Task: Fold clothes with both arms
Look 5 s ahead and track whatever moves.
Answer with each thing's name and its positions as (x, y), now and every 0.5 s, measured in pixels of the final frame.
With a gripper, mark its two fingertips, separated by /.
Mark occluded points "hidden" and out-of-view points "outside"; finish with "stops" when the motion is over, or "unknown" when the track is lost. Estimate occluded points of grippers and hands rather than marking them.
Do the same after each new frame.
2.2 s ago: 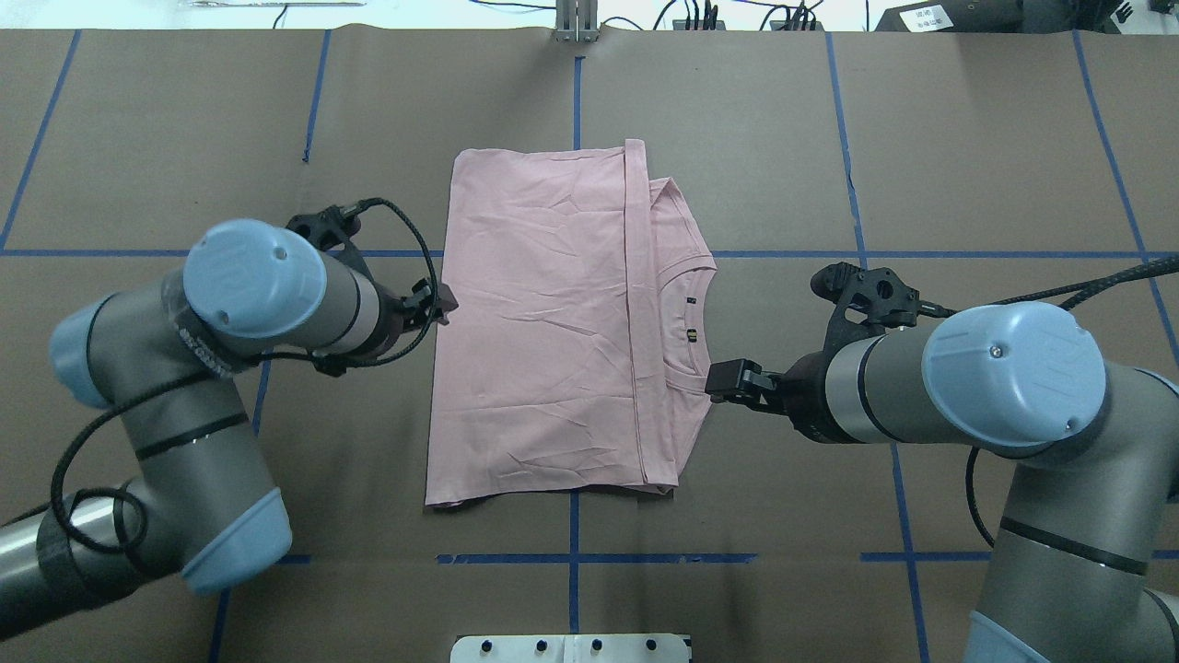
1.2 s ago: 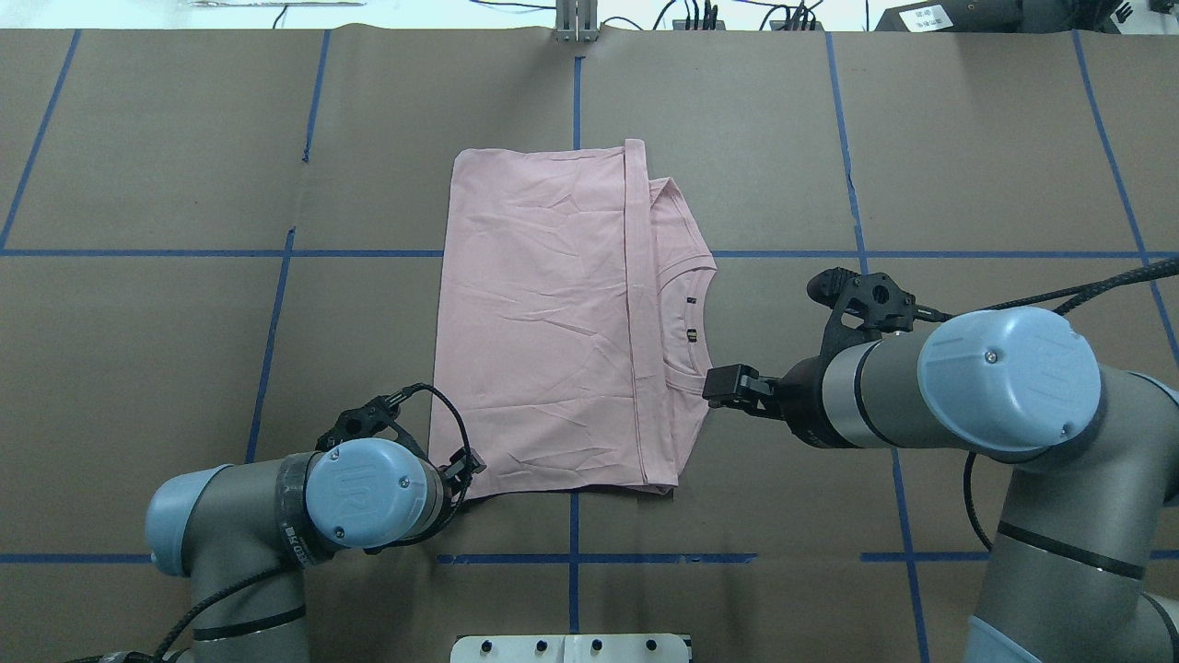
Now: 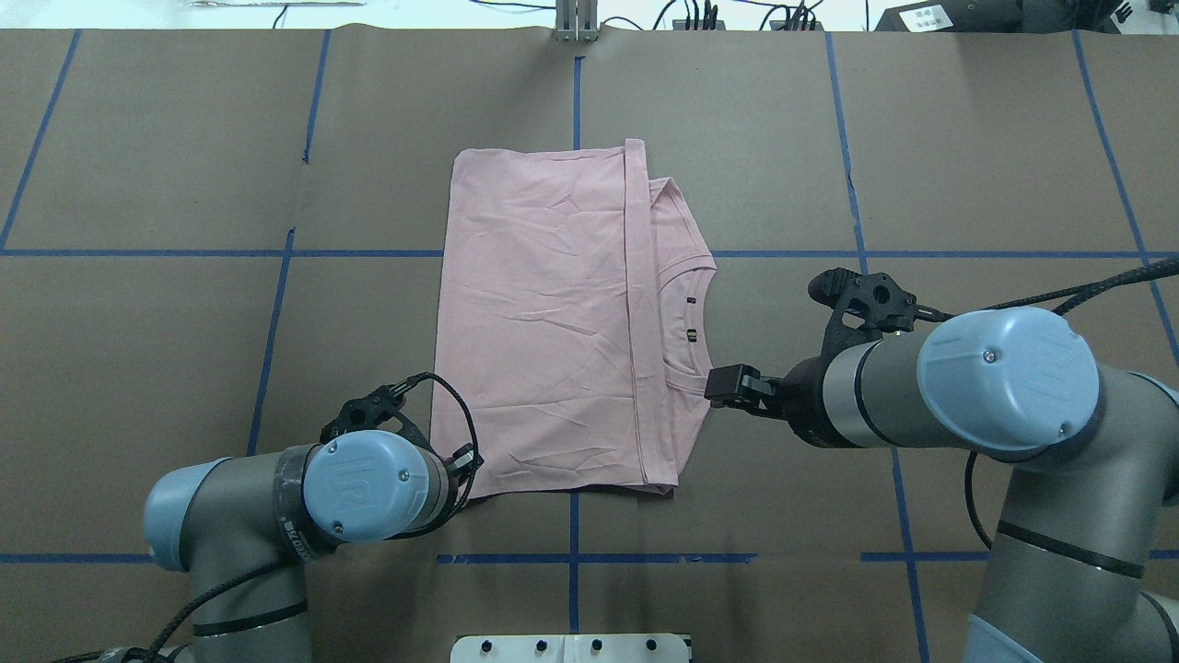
pink T-shirt: (567, 320) (567, 320) (567, 320) (567, 320) (567, 320) (567, 320) (567, 320) (567, 320) (567, 320) (568, 322) (570, 353)
robot's left gripper: (444, 490)/(445, 490) (448, 484)/(449, 483) (447, 472)/(448, 471) (446, 467)/(447, 466) (445, 467)/(447, 466) (445, 467)/(447, 467) (444, 467)/(446, 466) (444, 467)/(445, 466) (444, 467)/(445, 466) (442, 468)/(443, 467) (436, 479)/(437, 479)
robot's right gripper: (716, 400)/(792, 424) (694, 424)/(768, 450) (655, 437)/(721, 469) (644, 456)/(708, 487) (639, 457)/(703, 488) (647, 462)/(694, 484) (651, 466)/(689, 483) (654, 465)/(684, 479) (662, 469)/(665, 470) stops

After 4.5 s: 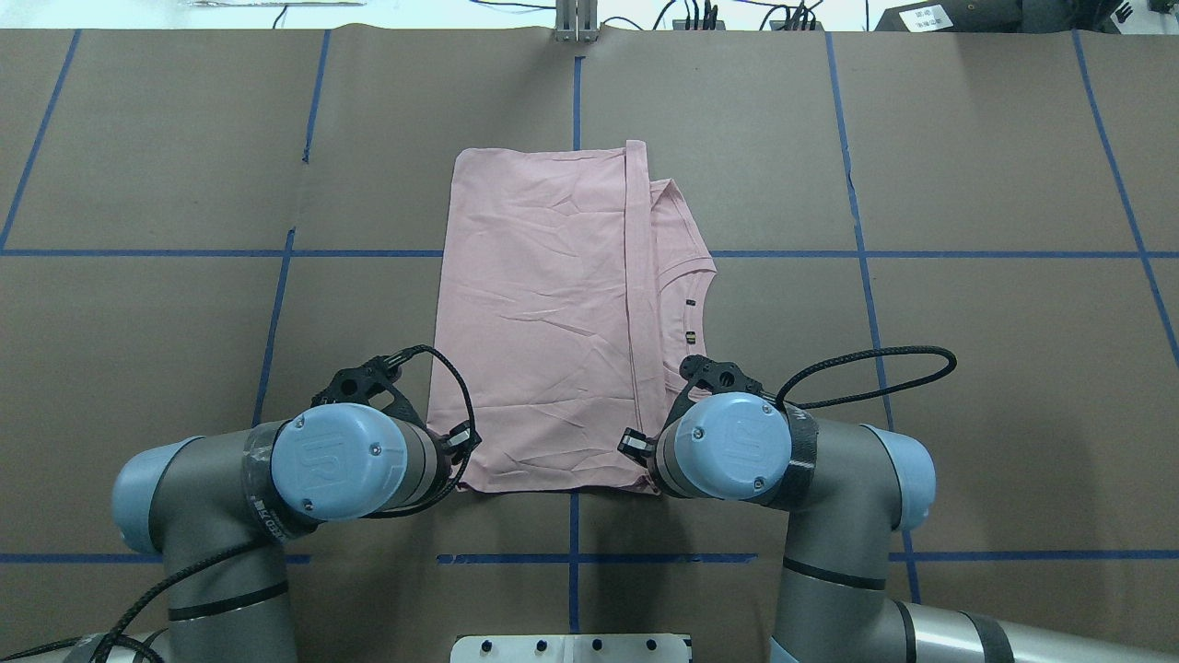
pink T-shirt: (567, 320) (570, 352) (572, 383) (569, 401) (571, 362) (572, 352) (573, 331) (568, 305) (565, 285) (564, 269) (564, 265)
robot's left gripper: (442, 468)/(444, 467) (436, 478)/(437, 477) (431, 545)/(433, 544) (428, 580)/(430, 580) (416, 492)/(418, 491) (416, 430)/(418, 430) (433, 348)/(434, 347) (425, 217)/(426, 217) (416, 191)/(443, 179) (375, 170)/(435, 145) (240, 129)/(308, 118)
robot's right gripper: (658, 468)/(660, 469) (662, 469)/(664, 470) (677, 517)/(680, 518) (680, 530)/(683, 531) (675, 468)/(677, 469) (666, 423)/(668, 424) (653, 325)/(655, 326) (647, 221)/(649, 222) (637, 166)/(662, 181) (667, 116)/(724, 146) (824, 123)/(891, 132)

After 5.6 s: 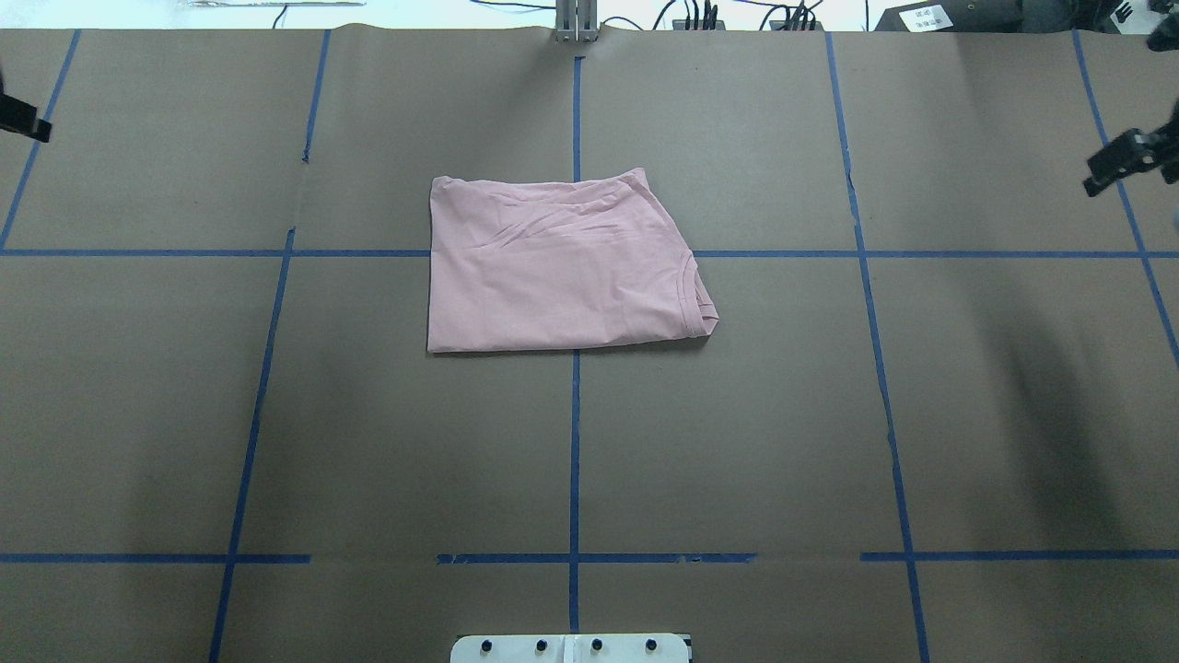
robot's left gripper: outside/(43, 136) outside outside outside outside outside outside outside stops
robot's right gripper: (1092, 192)/(1163, 179) outside outside outside outside outside outside outside stops

